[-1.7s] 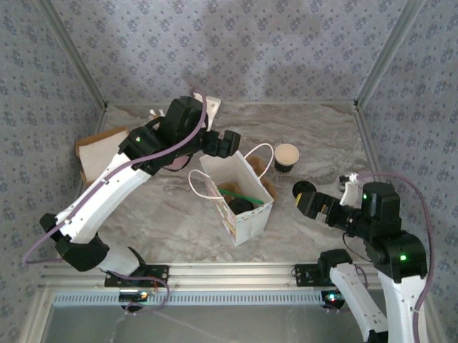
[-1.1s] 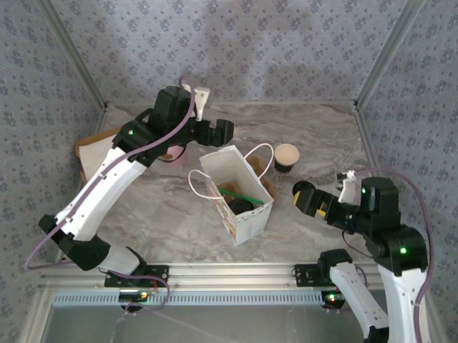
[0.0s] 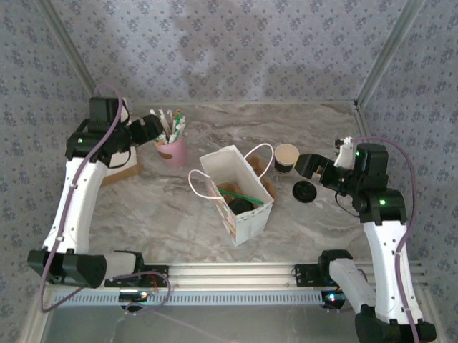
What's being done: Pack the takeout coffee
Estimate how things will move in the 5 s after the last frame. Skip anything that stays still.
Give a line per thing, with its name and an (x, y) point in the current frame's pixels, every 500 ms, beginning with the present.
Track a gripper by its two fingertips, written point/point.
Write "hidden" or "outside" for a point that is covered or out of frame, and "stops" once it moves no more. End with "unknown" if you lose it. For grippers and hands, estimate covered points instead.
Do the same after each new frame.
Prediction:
white paper napkin: (107, 155) (107, 155) (107, 155) (107, 155) (107, 155) (108, 154) (115, 161) (124, 170) stops
cardboard tray of napkins: (107, 157) (107, 157) (107, 157) (107, 157) (107, 157) (108, 156) (115, 163) (124, 171) stops
robot's left gripper: (135, 138)/(158, 127) (109, 145)/(124, 132) (103, 152)/(115, 143) (101, 162)/(110, 155) (107, 165)/(116, 159) (112, 164)/(118, 159) (123, 170)/(128, 166) (123, 182)/(132, 177) (113, 164)/(122, 158) (122, 170)/(131, 163) (126, 171)/(131, 169)
robot's right gripper: (296, 161)/(316, 170) (294, 155)/(311, 166) (281, 133)/(297, 144) (270, 120)/(287, 130) (269, 119)/(285, 129) (268, 120)/(285, 129) (268, 120)/(285, 129) (270, 119)/(286, 129) (269, 119)/(285, 128) (266, 120)/(282, 129) (265, 118)/(281, 127)

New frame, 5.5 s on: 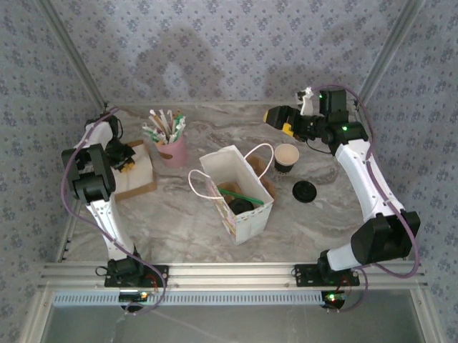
white paper napkin: (125, 169) (125, 168) (126, 167) (123, 160) (120, 151) (125, 138) (156, 128) (179, 122) (185, 118) (187, 115) (190, 114)
robot's left gripper: (127, 170)/(130, 168) (127, 167)/(128, 166) (125, 164)/(125, 164) (120, 158)/(120, 158) (113, 148)/(113, 148) (108, 132)/(109, 132) (148, 124)/(148, 124) (176, 117)/(176, 117) (177, 116)/(177, 116) (182, 115)/(182, 115) (173, 121)/(179, 108)
robot's right gripper: (265, 119)/(281, 128) (262, 120)/(278, 129) (259, 122)/(275, 131) (255, 124)/(272, 132) (256, 121)/(273, 128) (253, 117)/(271, 119) (223, 140)/(235, 130) (179, 149)/(193, 136) (177, 139)/(194, 128) (181, 133)/(193, 126) (190, 130)/(190, 130)

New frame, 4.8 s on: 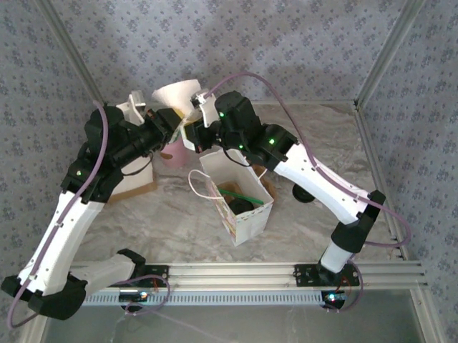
white paper napkin: (187, 114) (194, 114) (197, 121) (199, 124) (200, 124) (203, 120) (205, 120) (207, 120) (214, 129) (226, 152) (228, 173)
robot's left gripper: (181, 117)/(182, 114) (162, 118)/(168, 103) (162, 120)/(169, 102) (166, 118)/(171, 106) (181, 121)/(182, 120) (192, 124)/(192, 124) (197, 125)/(197, 125) (207, 130)/(207, 129) (194, 137)/(204, 125) (165, 151)/(181, 136) (170, 159)/(188, 145)
robot's right gripper: (186, 128)/(186, 128) (196, 135)/(197, 134) (200, 141)/(201, 141) (200, 146)/(200, 145) (196, 132)/(197, 132) (192, 129)/(202, 125) (194, 120)/(207, 119) (199, 118)/(203, 118) (211, 118)/(211, 118) (224, 141)/(225, 141) (222, 162)/(223, 162)

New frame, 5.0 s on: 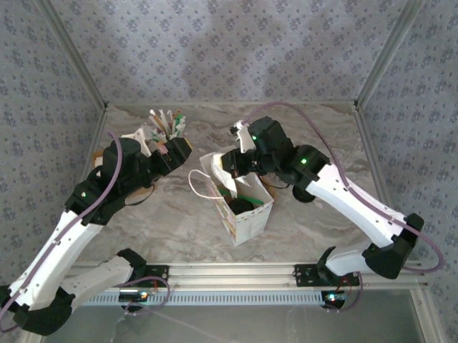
white paper napkin: (228, 173) (228, 178) (228, 182) stops
robot's left gripper: (170, 159)/(188, 145) (171, 165)/(190, 151) (173, 169)/(192, 156) (176, 170)/(194, 157) (177, 169)/(195, 156) (177, 169)/(196, 157) (177, 160)/(197, 151) (168, 163)/(188, 158) (134, 178)/(157, 171) (141, 195)/(163, 188) (123, 202)/(149, 191)
robot's right gripper: (222, 162)/(222, 162) (220, 167)/(221, 167) (221, 170)/(222, 170) (222, 175)/(223, 175) (218, 173)/(225, 171) (220, 169)/(233, 166) (218, 163)/(236, 155) (218, 165)/(241, 152) (264, 160)/(291, 149) (291, 167)/(319, 166) (297, 171)/(324, 173)

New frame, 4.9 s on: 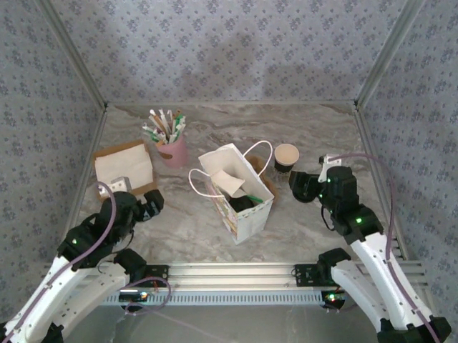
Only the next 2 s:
robot's left gripper: (131, 204)/(157, 193) (104, 204)/(130, 190) (107, 197)/(133, 187) (112, 187)/(137, 179) (115, 179)/(140, 172)
robot's right gripper: (295, 172)/(322, 174) (312, 168)/(338, 175) (315, 165)/(341, 170) (307, 162)/(331, 163) (305, 163)/(329, 164)

